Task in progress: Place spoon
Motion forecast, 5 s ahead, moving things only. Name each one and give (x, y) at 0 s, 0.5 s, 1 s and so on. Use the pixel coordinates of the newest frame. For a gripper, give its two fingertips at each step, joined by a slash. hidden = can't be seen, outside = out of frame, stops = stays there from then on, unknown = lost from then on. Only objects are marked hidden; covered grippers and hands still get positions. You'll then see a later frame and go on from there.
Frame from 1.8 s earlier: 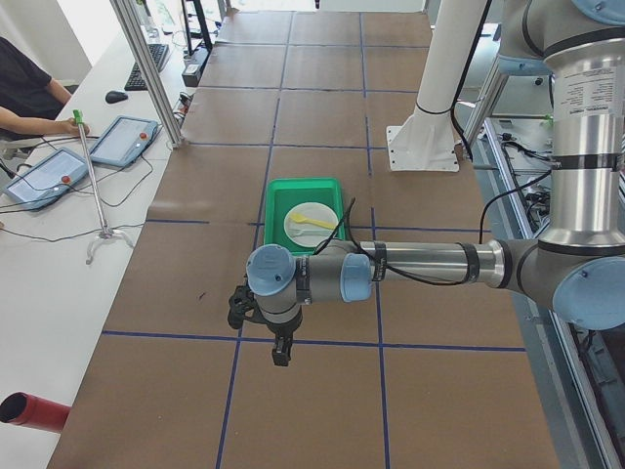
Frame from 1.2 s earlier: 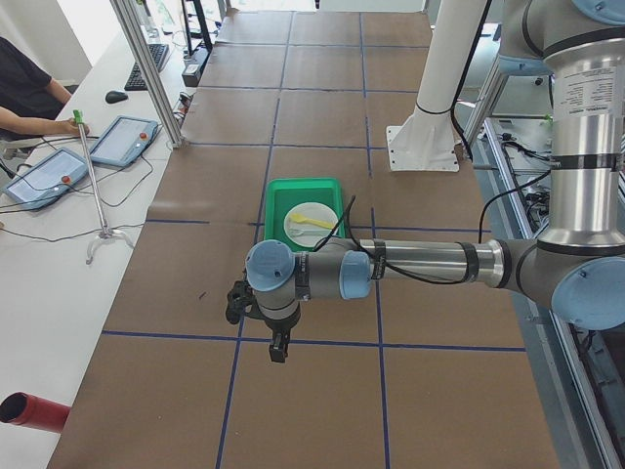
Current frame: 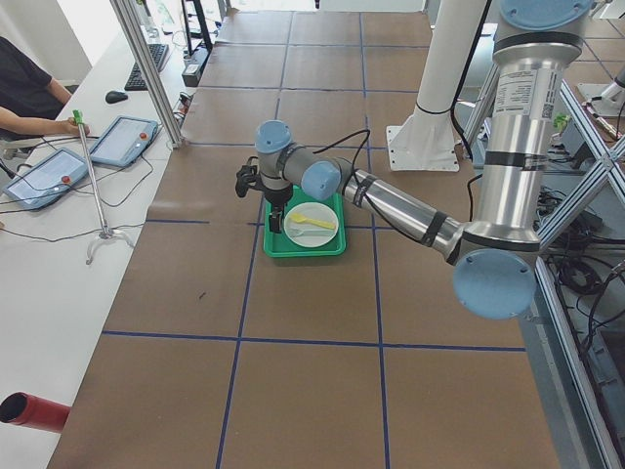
yellow plastic spoon: (311, 221) (311, 221) (311, 221) (311, 221) (311, 221) (311, 221) (311, 221) (311, 221) (312, 220) (312, 218) (310, 207)
robot's left gripper: (278, 233)/(284, 208) (292, 211)/(295, 190) (299, 220)/(301, 200) (304, 224)/(305, 208) (308, 227)/(309, 211) (308, 228)/(310, 212) (309, 228)/(311, 213) (310, 229)/(311, 214) (311, 224)/(311, 220) (312, 222)/(313, 219) (308, 209)/(308, 206)

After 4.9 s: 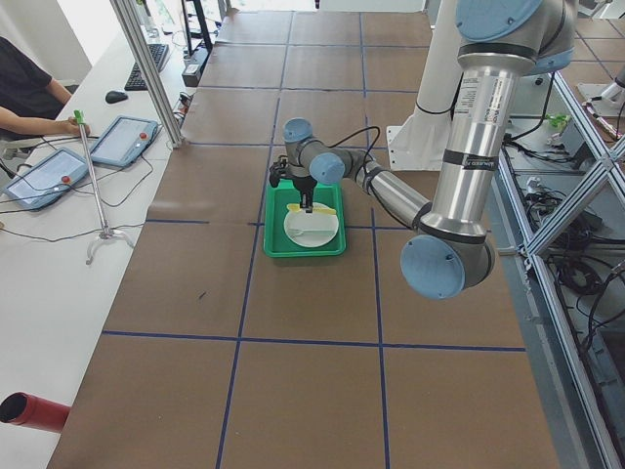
yellow plastic spoon: (311, 209) (306, 194) (305, 179) (309, 187) (311, 194) (311, 195) (311, 195) (311, 195) hidden hidden hidden
robot's left gripper: (308, 211)/(309, 208) (305, 196)/(306, 193) (305, 182)/(305, 178) (306, 192)/(306, 189) (312, 197)/(312, 194) (311, 197)/(311, 191) (295, 184)/(296, 164) (266, 169)/(271, 148) (251, 216)/(264, 194) (253, 302)/(265, 272) (280, 340)/(288, 305)

